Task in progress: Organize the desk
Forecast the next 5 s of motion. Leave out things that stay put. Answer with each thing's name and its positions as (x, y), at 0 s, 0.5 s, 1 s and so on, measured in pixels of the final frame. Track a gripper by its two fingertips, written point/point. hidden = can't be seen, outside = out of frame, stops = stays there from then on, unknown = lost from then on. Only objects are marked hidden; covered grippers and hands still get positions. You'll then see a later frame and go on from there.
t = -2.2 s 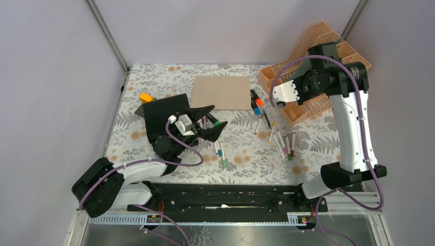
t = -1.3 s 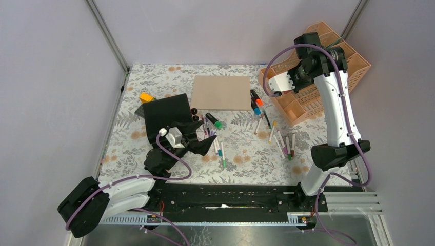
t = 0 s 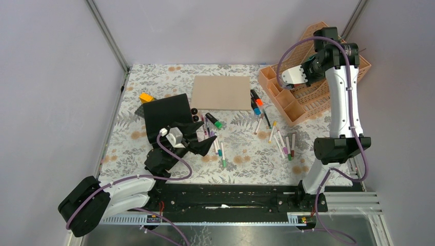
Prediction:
robot's left gripper: (204, 122)/(216, 135) (204, 122)/(216, 135) (204, 122)/(216, 135) (204, 122)/(216, 135) (207, 121)/(220, 134) (214, 122)/(228, 132) (209, 126)/(223, 133) (206, 125)/(221, 132) stops
robot's right gripper: (318, 73)/(318, 73) (319, 73)/(319, 73) (316, 77)/(314, 74) (320, 77)/(317, 56) (301, 87)/(308, 65) (258, 113)/(267, 103) (243, 105)/(255, 105) (243, 97)/(252, 99) (243, 99)/(250, 102) (242, 102)/(246, 104) (241, 100)/(241, 100)

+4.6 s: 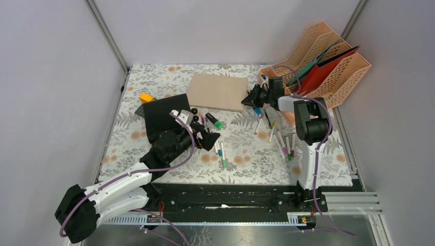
beige folder: (217, 92) (217, 87) (226, 80) (228, 82) (230, 80) (228, 76) (227, 71) (239, 80) (241, 103) (244, 116) (248, 114)
robot's left gripper: (205, 126)/(219, 133) (205, 125)/(219, 133) (218, 119)/(231, 134) (230, 98)/(240, 113) (233, 93)/(235, 95) (233, 88)/(235, 90) (226, 80)/(228, 82) (232, 85)/(234, 86) (237, 102)/(238, 104) (237, 110)/(238, 112) (236, 112)/(237, 114)
robot's right gripper: (242, 102)/(244, 103) (242, 96)/(242, 96) (246, 83)/(246, 83) (247, 85)/(247, 85) (248, 86)/(248, 86) (249, 84)/(250, 84) (252, 79)/(264, 70) (262, 84)/(274, 65) (262, 92)/(267, 67) (251, 106)/(246, 89) (249, 103)/(249, 103)

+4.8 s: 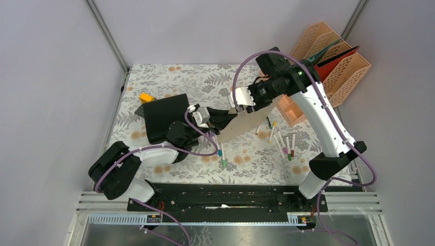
beige folder: (247, 117) (249, 108) (265, 98) hidden hidden hidden (322, 97) (329, 93) hidden hidden hidden
robot's left gripper: (236, 111)/(237, 113) (230, 110)/(234, 117) (201, 107)/(214, 127) (201, 117)/(214, 135) (201, 119)/(214, 137) (201, 119)/(213, 137) (200, 120)/(212, 138) (200, 120)/(213, 138) (218, 122)/(228, 140) (240, 120)/(247, 141) (237, 123)/(244, 144)
robot's right gripper: (251, 106)/(247, 98) (248, 105)/(248, 105) (272, 97)/(272, 97) (294, 106)/(294, 106) (310, 97)/(310, 97) (303, 96)/(303, 96) (312, 94)/(312, 94) (317, 88)/(317, 88) (300, 97)/(300, 97) (315, 95)/(315, 95) (315, 91)/(315, 91)

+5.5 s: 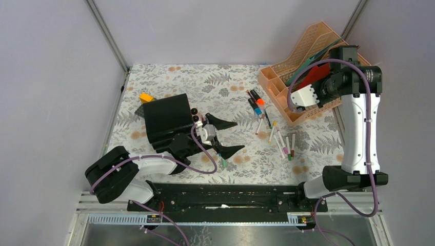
beige folder: (337, 84) (337, 83) (329, 88) (327, 89) (327, 89) (326, 88) (331, 86) (338, 83) stops
robot's left gripper: (238, 124)/(245, 145) (238, 124)/(245, 144) (238, 124)/(245, 144) (237, 124)/(244, 145) (235, 123)/(242, 145) (232, 127)/(239, 148) (231, 129)/(238, 150) (231, 129)/(237, 150) (230, 129)/(237, 150) (231, 126)/(240, 144) (225, 129)/(239, 140)
robot's right gripper: (326, 88)/(326, 88) (328, 87)/(328, 87) (322, 90)/(322, 90) (322, 89)/(315, 74) (315, 95)/(311, 76) (305, 112)/(299, 98) (302, 98)/(302, 97) (318, 84)/(318, 84) (332, 84)/(331, 68) (293, 110)/(300, 88) (269, 123)/(276, 111)

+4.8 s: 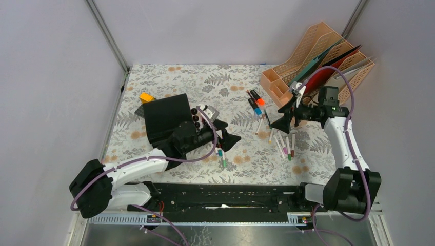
pink drawer with black knob: (174, 113) (174, 113) hidden hidden hidden hidden (173, 114) (187, 113) (193, 112) stops
robot's left gripper: (229, 125)/(241, 137) (220, 120)/(236, 129) (206, 103)/(224, 113) (195, 107)/(202, 117) (193, 108)/(197, 115) (189, 109)/(194, 118) (192, 112)/(194, 117) (208, 106)/(210, 111) (212, 93)/(221, 110) (212, 89)/(230, 102) (207, 107)/(224, 117)
robot's right gripper: (271, 124)/(278, 111) (265, 123)/(271, 111) (256, 127)/(261, 116) (256, 127)/(261, 116) (256, 127)/(262, 115) (257, 127)/(262, 115) (257, 127)/(262, 115) (260, 125)/(266, 114) (261, 124)/(267, 113) (262, 124)/(269, 112) (254, 122)/(263, 111)

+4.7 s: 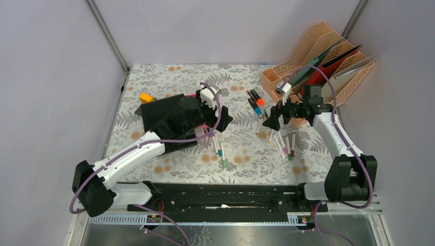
black highlighter with green cap: hidden hidden (215, 122) (216, 123) (216, 123) hidden (235, 118) (244, 116) (249, 118) stops
robot's left gripper: (216, 106)/(232, 117) (194, 102)/(213, 110) (183, 104)/(203, 110) stops
robot's right gripper: (263, 124)/(271, 112) (237, 124)/(247, 116) (218, 122)/(227, 118) (214, 124)/(223, 121) (215, 123)/(222, 120) (221, 122)/(224, 120) (237, 121)/(239, 120) (244, 106)/(244, 106) (236, 119)/(246, 108) (244, 124)/(246, 113) (248, 122)/(248, 120)

